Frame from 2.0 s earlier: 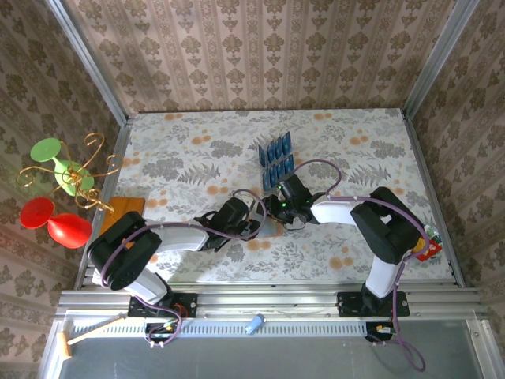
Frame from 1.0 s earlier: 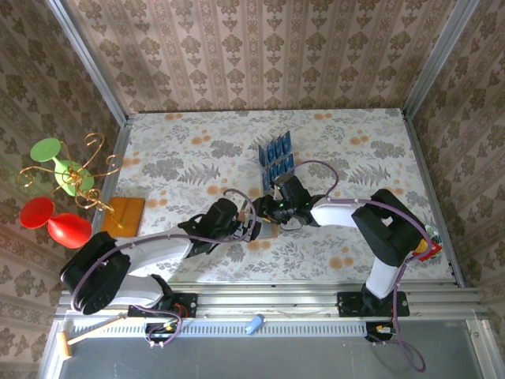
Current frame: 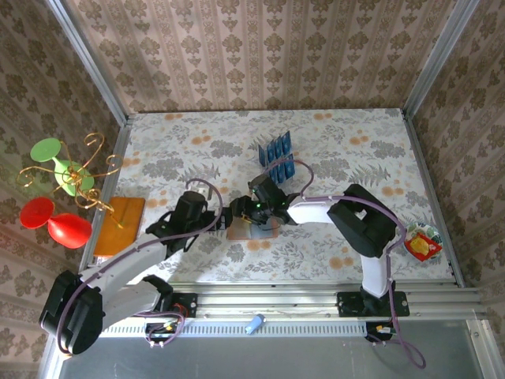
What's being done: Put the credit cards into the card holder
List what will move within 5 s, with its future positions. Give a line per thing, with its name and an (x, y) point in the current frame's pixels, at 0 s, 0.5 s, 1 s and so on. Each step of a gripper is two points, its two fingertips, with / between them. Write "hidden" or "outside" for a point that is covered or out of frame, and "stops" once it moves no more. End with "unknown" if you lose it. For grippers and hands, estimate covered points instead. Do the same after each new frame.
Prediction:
tan card holder with clear sleeves: (252, 226) (252, 229) (255, 228) (261, 228) (264, 229) stops
robot's left gripper: (201, 209)/(227, 211) (204, 203)/(230, 203) (208, 212)/(233, 213) (213, 218)/(238, 219) (215, 216)/(239, 217) (225, 209)/(250, 216) (220, 217)/(245, 226) (220, 214)/(245, 223) (205, 197)/(231, 199) (203, 197)/(229, 197) (204, 196)/(229, 195)
robot's right gripper: (230, 212)/(240, 216) (232, 215)/(244, 219) (244, 222)/(248, 223) (258, 224)/(261, 226) (264, 224)/(269, 226) (264, 214)/(269, 216) (277, 226)/(282, 227) (277, 217)/(283, 219) (268, 164)/(280, 166) (262, 169)/(270, 169) (266, 177)/(273, 176)

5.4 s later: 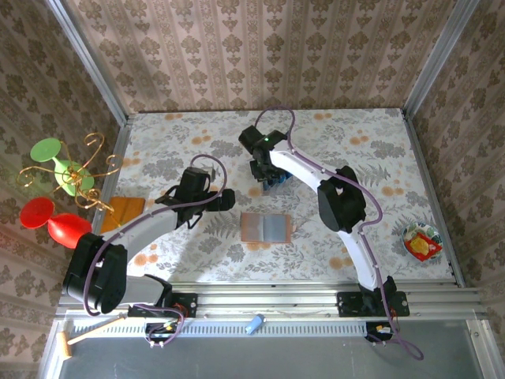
blue credit card: (267, 181) (267, 181) (267, 181) (267, 180) (266, 179) (266, 177) (265, 171) (265, 178) (267, 196) (269, 214) (269, 218)
robot's left gripper: (204, 197)/(230, 196) (205, 197)/(230, 196) (204, 197)/(229, 197) (204, 197)/(230, 196) (204, 197)/(230, 197) (204, 198)/(230, 197) (204, 198)/(230, 197) (203, 201)/(229, 200) (213, 201)/(239, 204) (219, 209)/(245, 216) (224, 213)/(249, 222)
robot's right gripper: (265, 177)/(272, 176) (265, 177)/(271, 175) (264, 177)/(268, 176) (260, 179)/(265, 178) (263, 178)/(268, 177) (264, 177)/(267, 176) (265, 176)/(266, 176) (262, 164)/(263, 164) (272, 203)/(272, 203) (275, 217)/(276, 217) (273, 216)/(273, 216)

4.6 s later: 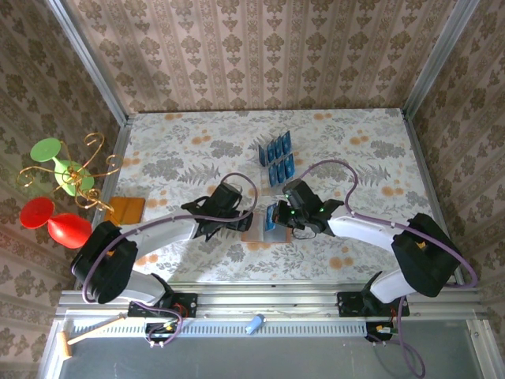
robot's left gripper: (220, 209)/(246, 217) (224, 213)/(250, 223) (223, 219)/(248, 229) (223, 220)/(248, 229) (223, 216)/(249, 225) (225, 214)/(250, 223) (222, 219)/(247, 228) stops
robot's right gripper: (274, 216)/(275, 216) (273, 218)/(274, 218) (275, 223)/(276, 223) (280, 225)/(281, 225) (276, 215)/(277, 216) (277, 218)/(278, 218) (276, 219)/(276, 220) (275, 219)/(276, 219) (275, 221)/(276, 221) (274, 224)/(274, 224) (274, 226)/(274, 226)

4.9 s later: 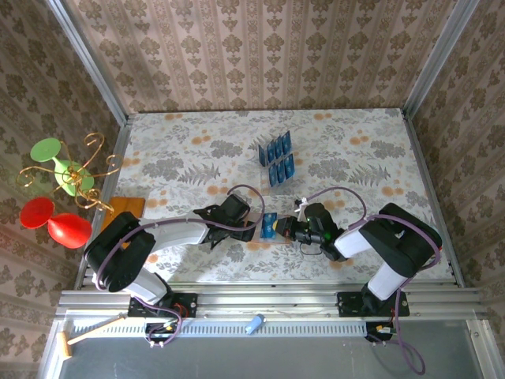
blue credit card: (269, 226) (268, 227) (267, 227) (264, 227) (264, 227) (263, 227) (262, 227) (262, 227) (259, 227) (255, 226) (251, 226)
robot's left gripper: (222, 219)/(248, 227) (222, 219)/(248, 227) (221, 219)/(247, 227) (221, 219)/(247, 227) (221, 219)/(247, 227) (217, 219)/(243, 226) (206, 217)/(233, 222) stops
robot's right gripper: (274, 225)/(274, 225) (274, 228)/(274, 228) (272, 228)/(273, 228) (270, 227)/(270, 227) (262, 222)/(271, 226) (263, 219)/(276, 222) (277, 218)/(279, 218) (272, 223)/(272, 223) (268, 224)/(269, 223) (264, 224)/(264, 224) (259, 223)/(260, 223)

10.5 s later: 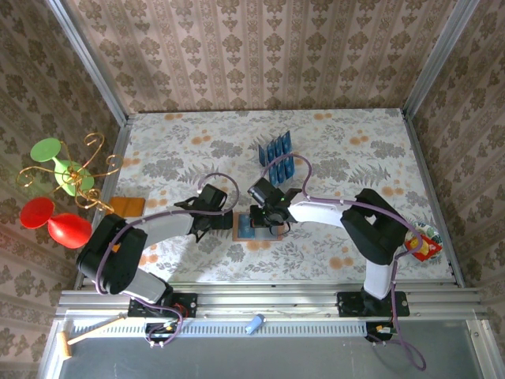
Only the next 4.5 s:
robot's left gripper: (199, 218)/(225, 218) (199, 218)/(226, 218) (199, 217)/(226, 218) (214, 207)/(241, 210) (225, 214)/(252, 219) (224, 213)/(251, 217) (224, 211)/(251, 216) (224, 212)/(251, 216) (225, 216)/(251, 220) (225, 220)/(251, 224)
robot's right gripper: (256, 221)/(257, 221) (255, 221)/(255, 221) (254, 215)/(258, 215) (274, 212)/(277, 212) (272, 216)/(272, 216) (270, 210)/(271, 210) (266, 219)/(267, 219) (269, 218)/(269, 218) (263, 218)/(264, 218) (263, 218)/(263, 218)

